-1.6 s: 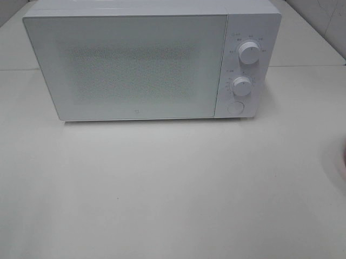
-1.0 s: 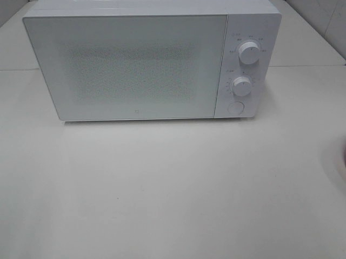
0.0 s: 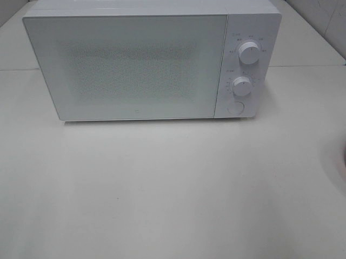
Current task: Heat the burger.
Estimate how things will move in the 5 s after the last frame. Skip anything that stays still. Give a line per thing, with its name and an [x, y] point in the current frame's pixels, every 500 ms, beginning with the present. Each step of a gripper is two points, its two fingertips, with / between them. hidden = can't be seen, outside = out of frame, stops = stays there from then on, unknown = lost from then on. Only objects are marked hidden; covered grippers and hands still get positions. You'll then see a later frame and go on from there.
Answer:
black robot gripper: outside outside outside [290, 112]/[292, 116] [270, 119]/[271, 123] [248, 110]/[248, 114] [239, 108]/[240, 113] [235, 109]/[235, 113] [234, 105]/[235, 109] [231, 106]/[231, 111] [230, 106]/[231, 110]

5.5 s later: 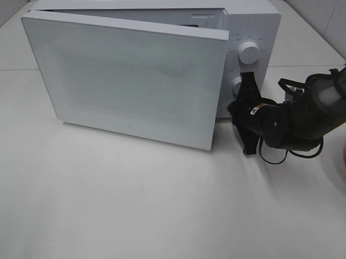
white microwave door: [130, 80] [104, 110] [91, 118] stops
black robot gripper: [229, 106]/[229, 110] [229, 106]/[229, 110] [232, 104]/[233, 108] [237, 103]/[237, 107] [248, 110]/[248, 114] [258, 125]/[260, 130] [258, 160]/[264, 167] [268, 186]/[296, 179] [310, 181]/[336, 171] [325, 177]/[341, 168] [339, 173]/[345, 165]

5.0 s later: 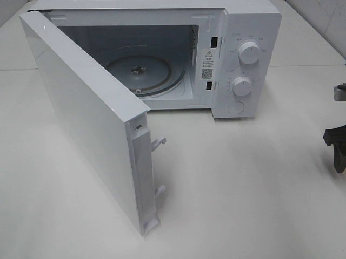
pink plate: hidden hidden hidden hidden hidden hidden [343, 169] [327, 169] [286, 177] [227, 169] [197, 163]
burger: hidden hidden hidden hidden hidden hidden hidden [324, 141] [285, 147] [227, 140] [191, 134]
black robot gripper: [339, 173]/[345, 165] [331, 180]/[345, 168] [338, 181]/[345, 170] [344, 180]/[345, 174] [341, 181]/[344, 176] [335, 182]/[340, 177] [325, 188]/[331, 182] [310, 205]/[314, 197] [280, 208]/[282, 201] [245, 191]/[246, 184] [226, 182]/[227, 175]

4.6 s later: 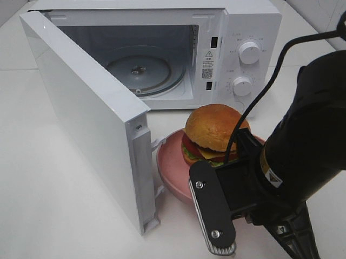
white microwave door: [91, 118] [86, 121] stops
pink plate: [215, 167] [193, 162] [178, 141] [167, 123] [158, 115] [159, 107] [148, 91] [143, 84] [141, 79] [139, 74] [136, 70]
burger: [216, 138] [185, 133] [171, 114] [163, 97] [154, 92] [157, 85] [148, 69] [143, 62] [139, 58] [136, 54] [133, 50]
black robot gripper: [238, 188]/[239, 180] [223, 181]/[224, 173] [207, 158]/[208, 151] [193, 137]/[194, 131] [182, 129]/[183, 122] [183, 119]/[184, 113] [172, 103]/[174, 96] [165, 94]/[166, 88] [160, 89]/[161, 83] [154, 84]/[155, 78] [150, 79]/[151, 74]

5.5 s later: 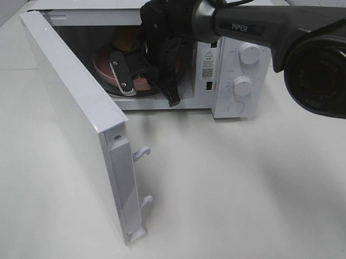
black robot gripper: [150, 76]/[151, 71] [152, 74]/[154, 69] [150, 76]/[151, 71] [147, 77]/[148, 72] [146, 79]/[148, 70] [146, 82]/[150, 67] [148, 90]/[154, 70] [152, 100]/[158, 76] [158, 105]/[165, 84] [166, 110]/[174, 95] [182, 115]/[194, 105]

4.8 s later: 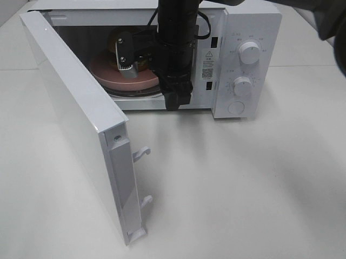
black robot gripper: [171, 110]/[181, 99] [198, 122]/[214, 113] [218, 123]/[238, 111] [237, 124]/[262, 108] [263, 120]/[290, 101] [311, 96]/[335, 79] [345, 94]/[345, 78] outside outside outside outside

